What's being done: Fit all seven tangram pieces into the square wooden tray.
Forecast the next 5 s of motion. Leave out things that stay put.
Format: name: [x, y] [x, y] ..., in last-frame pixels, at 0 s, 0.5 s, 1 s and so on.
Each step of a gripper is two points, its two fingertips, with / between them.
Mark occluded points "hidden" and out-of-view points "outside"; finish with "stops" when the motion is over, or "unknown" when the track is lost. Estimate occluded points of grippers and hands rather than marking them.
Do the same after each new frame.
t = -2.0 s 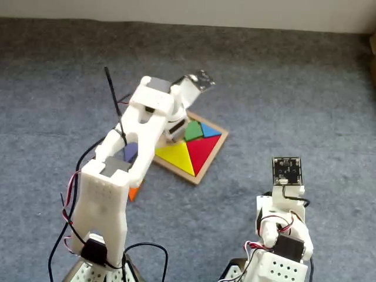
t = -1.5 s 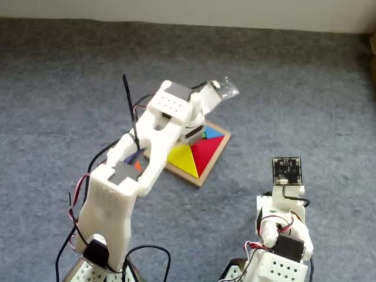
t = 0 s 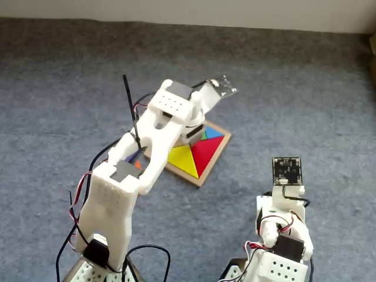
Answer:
orange parallelogram: [135, 180] [135, 180] [134, 181] [127, 180] [122, 180] [119, 175] [131, 160] [157, 144] [167, 138] [170, 135] [171, 136]
left gripper: [188, 144]/[192, 146] [164, 144]/[168, 146] [139, 163]/[150, 170] [122, 176]/[142, 186] [117, 177]/[134, 184] [115, 172]/[126, 178] [126, 156]/[138, 161] [152, 141]/[164, 146] [162, 136]/[175, 141] [158, 127]/[170, 131] [166, 133]/[179, 137]

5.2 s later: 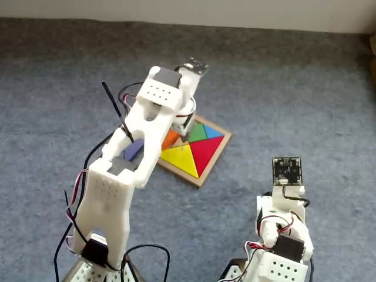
left gripper: [171, 136]/[184, 142] [169, 136]/[181, 141] [166, 136]/[179, 141] [167, 138]/[179, 144] [167, 139]/[179, 145] [163, 137]/[175, 143] [165, 138]/[176, 144] [167, 139]/[179, 145] [166, 137]/[176, 142] [165, 131]/[173, 135] [173, 126]/[180, 129]

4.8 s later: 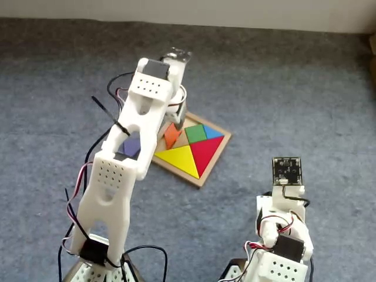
orange parallelogram: [172, 135] [172, 135] [170, 135] [165, 134] [166, 133] [169, 132] [169, 133] [164, 141] [164, 144] stops
left gripper: [172, 127]/[179, 130] [175, 125]/[181, 128] [175, 123]/[181, 125] [166, 121]/[171, 123] [157, 127]/[162, 129] [148, 138]/[152, 140] [158, 130]/[162, 132] [158, 137]/[162, 140] [153, 136]/[158, 138] [143, 137]/[152, 143] [132, 140]/[145, 149]

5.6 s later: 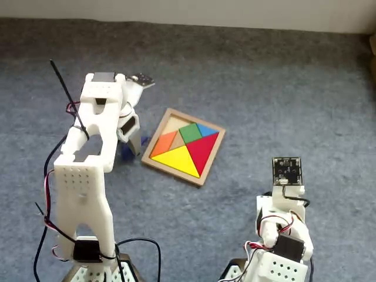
purple triangle: [132, 146] [130, 145] [141, 140] [151, 135] [174, 141] hidden hidden hidden [173, 123] stops
left gripper: [119, 143]/[137, 156] [123, 141]/[138, 152] [135, 137]/[148, 148] [146, 134]/[157, 143] [169, 136]/[180, 145] [177, 140]/[187, 148] [178, 141]/[188, 149] [169, 131]/[180, 138] [170, 124]/[181, 130] stops

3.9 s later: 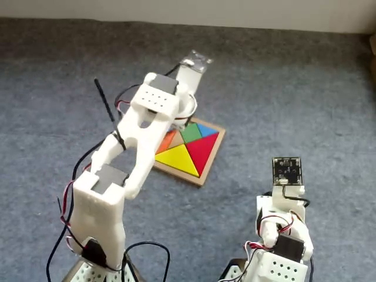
left gripper: [170, 124]/[181, 130] [171, 124]/[181, 131] [171, 124]/[182, 131] [170, 124]/[181, 130] [163, 121]/[174, 127] [167, 122]/[177, 128] [162, 119]/[171, 124] [162, 121]/[170, 125] [162, 125]/[170, 129] [157, 120]/[165, 124] [160, 119]/[168, 123]

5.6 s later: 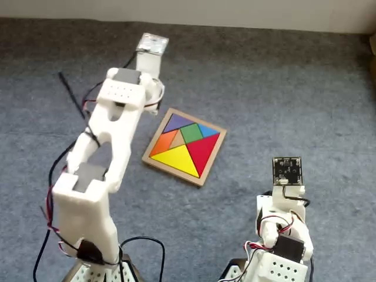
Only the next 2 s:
left gripper: [147, 112]/[156, 115] [129, 149]/[137, 152] [111, 185]/[119, 187] [110, 200]/[117, 201] [112, 206]/[120, 208]
right gripper: [264, 196]/[271, 196] [264, 196]/[271, 196] [264, 193]/[270, 193] [261, 184]/[267, 185] [254, 196]/[261, 196]

